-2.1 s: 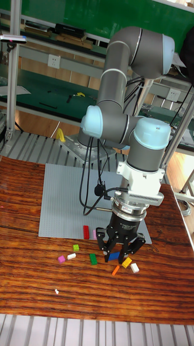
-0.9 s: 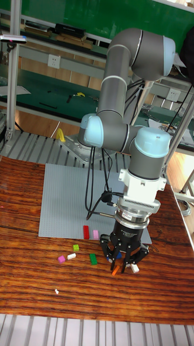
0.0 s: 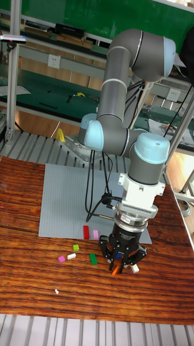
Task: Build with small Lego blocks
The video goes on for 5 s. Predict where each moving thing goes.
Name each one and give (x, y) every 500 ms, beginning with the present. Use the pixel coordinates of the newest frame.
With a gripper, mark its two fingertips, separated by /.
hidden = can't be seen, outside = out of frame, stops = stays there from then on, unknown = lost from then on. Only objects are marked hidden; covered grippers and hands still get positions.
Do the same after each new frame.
thin orange Lego brick: (116, 270) (116, 271) (115, 271) (115, 267) (116, 257) (116, 247) (111, 239) (106, 234) (105, 234) stops
black robot gripper: (111, 270)/(120, 273) (111, 270)/(119, 272) (112, 270)/(118, 272) (113, 266)/(118, 268) (113, 256)/(118, 258) (114, 246)/(119, 247) (109, 239)/(114, 240) (104, 234)/(109, 235) (103, 235)/(108, 235) stops

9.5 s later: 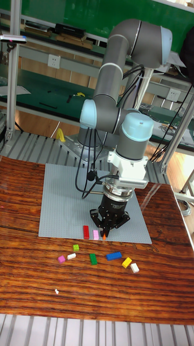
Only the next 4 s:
black robot gripper: (102, 236)/(107, 237) (101, 234)/(107, 235) (101, 233)/(108, 233) (100, 231)/(108, 232) (105, 230)/(108, 231) (107, 231)/(109, 232) (109, 233)/(111, 234) (105, 233)/(108, 234) (101, 233)/(103, 234)

